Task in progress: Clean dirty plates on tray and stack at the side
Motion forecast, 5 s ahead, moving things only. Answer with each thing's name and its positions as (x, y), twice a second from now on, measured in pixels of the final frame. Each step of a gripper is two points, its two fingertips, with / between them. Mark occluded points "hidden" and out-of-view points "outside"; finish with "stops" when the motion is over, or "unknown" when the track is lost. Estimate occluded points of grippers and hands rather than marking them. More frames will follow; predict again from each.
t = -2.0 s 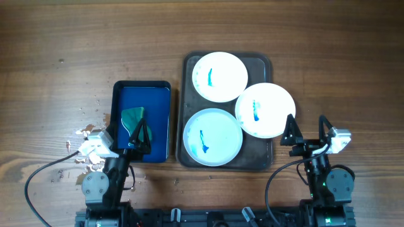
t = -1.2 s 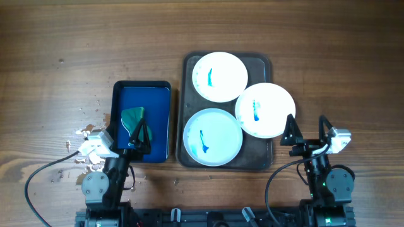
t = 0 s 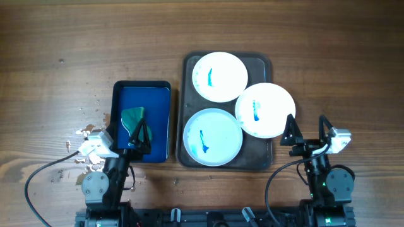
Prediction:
robot's left gripper: (116, 122)/(142, 120) (116, 122)/(142, 120) (116, 122)/(142, 120) (116, 122)/(142, 120) (116, 122)/(142, 120) (116, 122)/(142, 120) (121, 120)/(147, 121) (125, 122)/(152, 112) (127, 131)/(154, 119) (125, 130)/(141, 122) (141, 133)/(142, 132)
robot's right gripper: (290, 115)/(320, 116) (290, 115)/(320, 116) (290, 115)/(320, 116) (290, 115)/(320, 116) (290, 115)/(320, 116) (290, 115)/(320, 116) (286, 116)/(313, 113) (269, 91)/(296, 87) (235, 146)/(243, 145) (239, 133)/(239, 133) (239, 133)/(239, 133)

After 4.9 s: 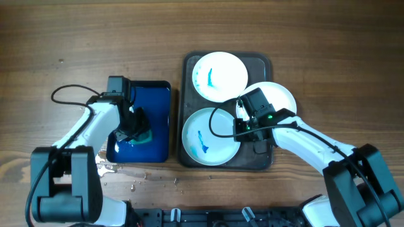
light blue plate: (211, 136) (211, 136) (211, 134) (210, 132) (210, 131) (209, 131) (209, 128) (210, 129) (208, 130) (183, 117) (157, 105)
green sponge: (138, 128) (140, 129) (155, 125) (181, 123) (194, 132) (204, 136) (203, 122) (196, 134) (156, 119) (144, 126) (132, 134)
robot's left gripper: (138, 134)/(146, 130) (139, 135)/(146, 131) (148, 124)/(148, 124) (207, 130)/(208, 130) (205, 129)/(205, 129) (201, 146)/(201, 146) (207, 126)/(207, 125) (193, 140)/(193, 140) (153, 118)/(153, 118) (124, 142)/(135, 134) (98, 144)/(125, 123)
robot's right gripper: (239, 133)/(239, 133) (239, 133)/(239, 133) (239, 133)/(239, 133) (238, 131)/(238, 131) (238, 131)/(238, 131) (238, 131)/(238, 131) (237, 132)/(238, 132) (238, 132)/(238, 132) (237, 132)/(237, 132) (240, 136)/(241, 136) (190, 78)/(190, 78)

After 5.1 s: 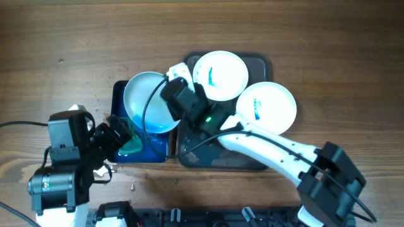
light blue plate: (152, 102) (144, 94) (165, 80) (223, 58) (289, 78) (317, 98) stops
white plate: (266, 109) (266, 109) (266, 109) (266, 109) (266, 109) (258, 115) (245, 124) (231, 133) (226, 136) stops
robot's left gripper: (98, 144)/(125, 123) (98, 144)/(125, 123) (98, 144)/(125, 123) (98, 144)/(125, 123) (98, 144)/(125, 123) (98, 144)/(125, 123) (98, 143)/(125, 122) (119, 132)/(141, 115) (190, 144)/(203, 141) (119, 145)/(137, 133) (127, 139)/(137, 133)
robot's right gripper: (180, 89)/(180, 89) (168, 77)/(168, 76) (162, 76)/(163, 76) (191, 65)/(191, 65) (351, 105)/(351, 105) (303, 92)/(321, 100) (292, 120)/(292, 120) (252, 137)/(256, 138) (252, 119)/(266, 119) (250, 127)/(256, 126) (251, 127)/(255, 127)

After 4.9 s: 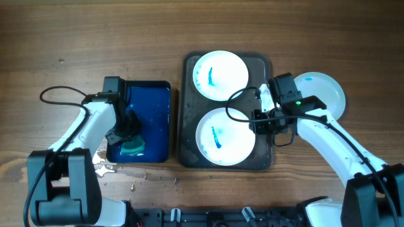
white plate: (225, 136) (225, 136) (225, 136) (224, 128) (224, 126) (223, 125) (223, 126) (222, 129) (222, 132) (217, 130) (172, 109)
green sponge: (132, 139) (138, 134) (144, 129) (175, 119) (210, 121) (218, 118) (204, 116) (188, 118) (169, 122) (138, 134) (138, 134)
robot's left gripper: (126, 139)/(136, 134) (132, 129)/(132, 129) (143, 126)/(143, 126) (215, 122)/(215, 122) (208, 127)/(208, 127) (233, 122)/(233, 122) (214, 128)/(214, 128) (212, 141)/(212, 141) (150, 116)/(150, 116) (114, 134)/(141, 117) (93, 131)/(119, 107)
robot's right gripper: (251, 127)/(255, 127) (251, 124)/(255, 124) (250, 132)/(254, 132) (251, 129)/(251, 129) (250, 131)/(250, 131) (251, 131)/(251, 131) (249, 133)/(250, 133) (249, 133)/(250, 133) (249, 134)/(249, 134) (252, 125)/(252, 125) (181, 99)/(181, 99)

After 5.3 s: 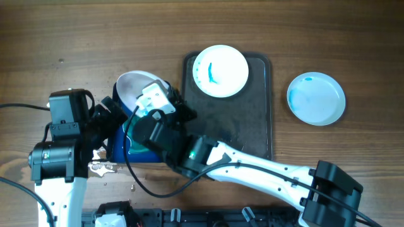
white plate: (145, 96) (152, 84) (167, 82) (259, 90) (316, 96) stops
white plate: (220, 71) (220, 71) (220, 71) (220, 71) (220, 71) (219, 77) (216, 105) (215, 124) stops
green sponge: (138, 134) (138, 134) (138, 134) (138, 134) (138, 134) (138, 134) (138, 134) (138, 133) (141, 128) (144, 122) (151, 118)
robot's left gripper: (94, 131)/(119, 107) (94, 131)/(119, 107) (94, 131)/(119, 107) (94, 131)/(119, 107) (94, 131)/(119, 107) (94, 131)/(120, 107) (94, 131)/(120, 107) (114, 141)/(138, 121) (137, 138)/(142, 135) (146, 129)/(146, 129) (151, 106)/(151, 106)
robot's right gripper: (171, 88)/(171, 88) (172, 78)/(172, 77) (184, 87)/(184, 87) (327, 80)/(327, 80) (304, 72)/(316, 78) (236, 71)/(252, 69) (249, 99)/(250, 99) (239, 126)/(246, 127) (239, 126)/(246, 127) (243, 121)/(251, 122) (242, 122)/(251, 123)

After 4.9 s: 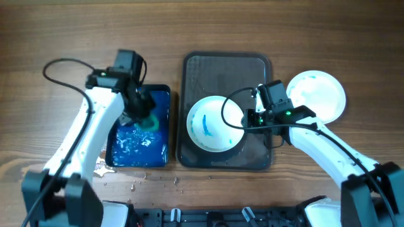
white plate: (215, 124) (212, 124) (208, 124) (210, 124) (208, 123) (209, 123) (209, 124) (214, 131) (155, 112) (145, 91) (139, 90)
green sponge: (146, 118) (169, 120) (193, 122) (219, 128) (194, 125) (174, 122) (154, 119) (134, 143) stops
robot's left gripper: (145, 117)/(145, 117) (207, 107)/(207, 107) (188, 121)/(188, 121) (225, 132)/(225, 132) (188, 128)/(188, 128) (230, 129)/(230, 129) (153, 117)/(153, 117) (120, 149)/(140, 134) (105, 134)/(131, 112) stops
robot's right gripper: (243, 122)/(253, 122) (238, 122)/(239, 122) (236, 124)/(236, 124) (237, 124)/(238, 124) (235, 125)/(235, 125) (239, 123)/(239, 123) (236, 124)/(236, 124) (242, 127)/(242, 127) (181, 100)/(181, 100) (171, 79)/(171, 79) (158, 79)/(158, 78)

